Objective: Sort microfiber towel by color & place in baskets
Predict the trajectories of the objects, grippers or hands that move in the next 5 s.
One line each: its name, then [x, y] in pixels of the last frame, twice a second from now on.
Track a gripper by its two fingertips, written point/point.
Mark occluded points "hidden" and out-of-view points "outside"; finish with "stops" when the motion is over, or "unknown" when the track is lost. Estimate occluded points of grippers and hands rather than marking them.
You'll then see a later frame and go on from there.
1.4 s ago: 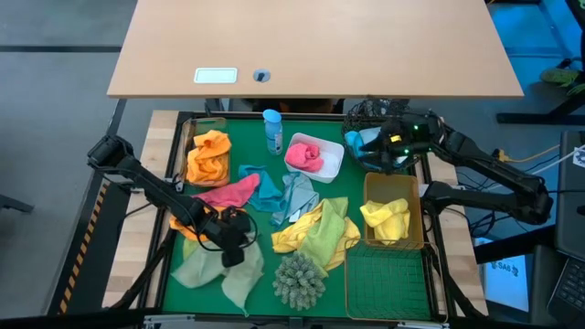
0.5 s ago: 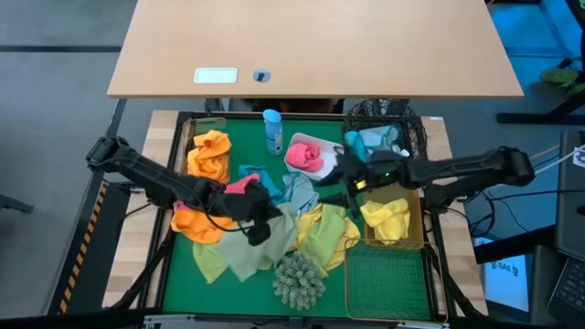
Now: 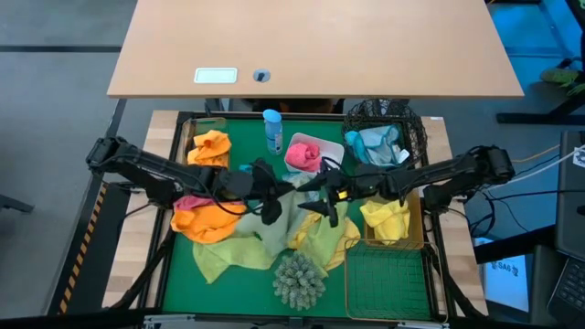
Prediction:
pale grey-green towel: [277, 218] [280, 211] [284, 205] [286, 203] [287, 204] [292, 206] [322, 214] [369, 237] [384, 254] [388, 273] [394, 279]
robot's right gripper: [298, 204]/[296, 189] [296, 192]/[297, 178] [308, 208]/[303, 193] [302, 188]/[303, 173] [294, 188]/[295, 175] [297, 191]/[297, 190] [333, 197]/[332, 197] [380, 206]/[379, 206] [401, 238]/[400, 238] [405, 273]/[405, 273] [391, 264]/[391, 263]

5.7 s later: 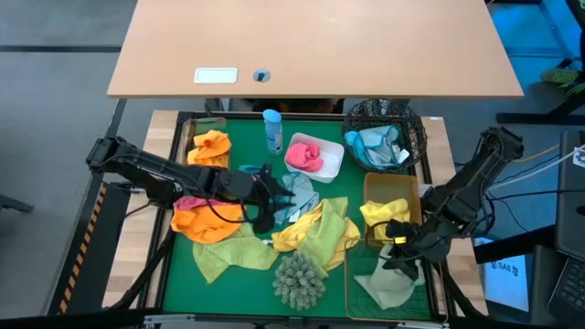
lime green towel: [230, 252] [230, 252] [230, 252] [230, 252] [230, 252] [238, 251] [259, 238] [282, 219] [293, 214] [296, 218] [302, 224]
robot's left gripper: [295, 197]/[295, 205] [265, 229]/[264, 237] [258, 243]/[257, 251] [253, 239]/[253, 246] [252, 242]/[252, 245] [256, 245]/[256, 245] [272, 215]/[272, 215] [288, 198]/[288, 198] [295, 194]/[295, 194] [298, 195]/[298, 196] [298, 201]/[298, 205]
robot's right gripper: [384, 268]/[384, 263] [389, 281]/[388, 271] [373, 267]/[368, 255] [365, 250]/[362, 237] [349, 222]/[350, 209] [345, 218]/[347, 205] [329, 221]/[331, 206] [307, 203]/[312, 189] [300, 202]/[305, 188] [298, 208]/[301, 195] [302, 217]/[302, 215]

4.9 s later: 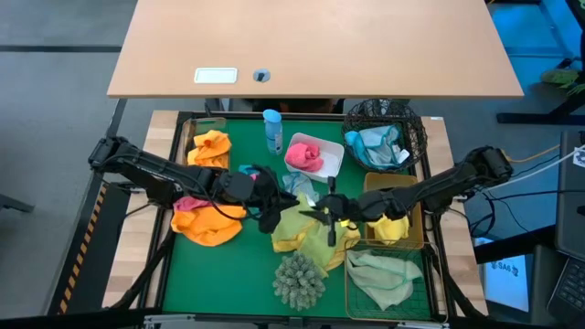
lime green towel: [298, 222] [329, 240] [371, 256] [390, 265] [391, 272] [391, 279] [390, 284] stops
robot's left gripper: [298, 199]/[298, 202] [295, 202]/[296, 208] [294, 202]/[296, 208] [294, 202]/[296, 208] [293, 203]/[295, 209] [261, 224]/[262, 230] [240, 217]/[241, 223] [236, 218]/[238, 226] [233, 222]/[235, 230] [235, 225]/[236, 231] [241, 234]/[241, 234]
robot's right gripper: [300, 212]/[300, 211] [336, 234]/[336, 233] [393, 244]/[393, 244] [388, 256]/[388, 256] [388, 278]/[388, 277] [387, 284]/[386, 277] [393, 291]/[394, 281] [390, 296]/[390, 286] [388, 296]/[387, 287] [388, 293]/[385, 284] [376, 273]/[371, 262]

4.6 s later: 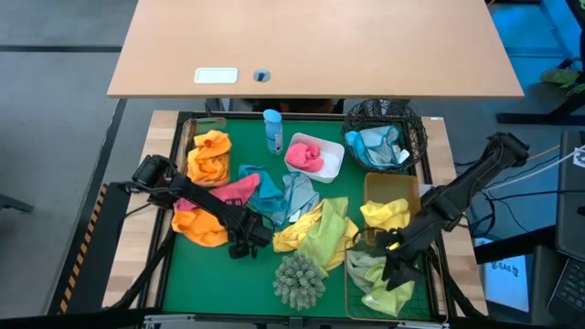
orange towel: [208, 224] [221, 224] [236, 218] [243, 179] [214, 124] [210, 135] [207, 146] [210, 155] stops
pink towel: [222, 195] [224, 200] [227, 207] [229, 215] stops
robot's left gripper: [235, 227]/[236, 231] [245, 233]/[245, 233] [257, 199]/[257, 199] [237, 151]/[237, 151] [193, 91]/[193, 91] [173, 87]/[173, 87] [201, 120]/[201, 120] [210, 157]/[210, 157] [213, 169]/[214, 169] [218, 158]/[223, 162] [228, 173]/[233, 178]
robot's right gripper: [387, 290]/[383, 281] [371, 267]/[366, 255] [359, 249]/[357, 236] stops

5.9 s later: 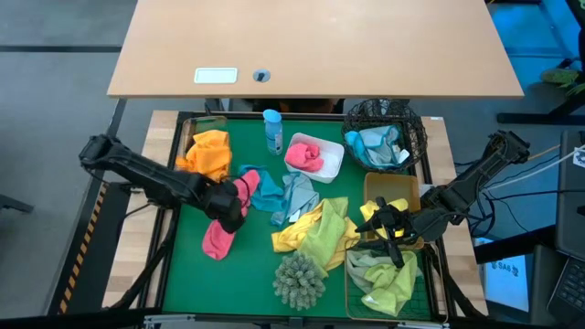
pink towel: [229, 215] [230, 215] [230, 217] [239, 230] [271, 224] [305, 193] [318, 159] [317, 156] [313, 154] [316, 146] [316, 148]
teal blue towel: [261, 189] [261, 189] [261, 189] [261, 191] [258, 199] stops
robot's left gripper: [225, 212]/[231, 218] [226, 215]/[232, 221] [231, 221]/[234, 225] [241, 234]/[241, 234] [273, 230]/[273, 231] [308, 192]/[308, 192] [323, 144]/[323, 144] [322, 151]/[322, 151] [319, 149]/[320, 149] [327, 126]/[328, 127] [326, 140]/[326, 140]

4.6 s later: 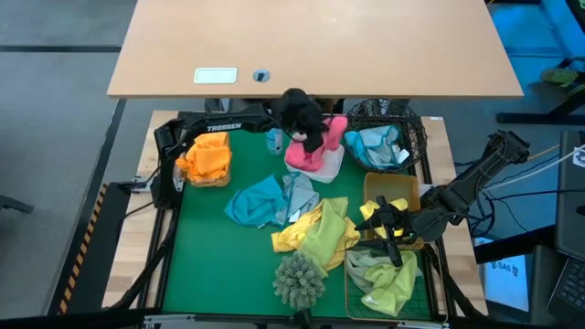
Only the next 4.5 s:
robot's left gripper: [329, 129]/[329, 130] [324, 142]/[324, 142] [309, 158]/[309, 158] [309, 155]/[309, 160] [314, 147]/[314, 154] [310, 180]/[309, 187] [305, 175]/[304, 182] [314, 155]/[314, 161] [312, 160]/[312, 166] [317, 166]/[317, 173]

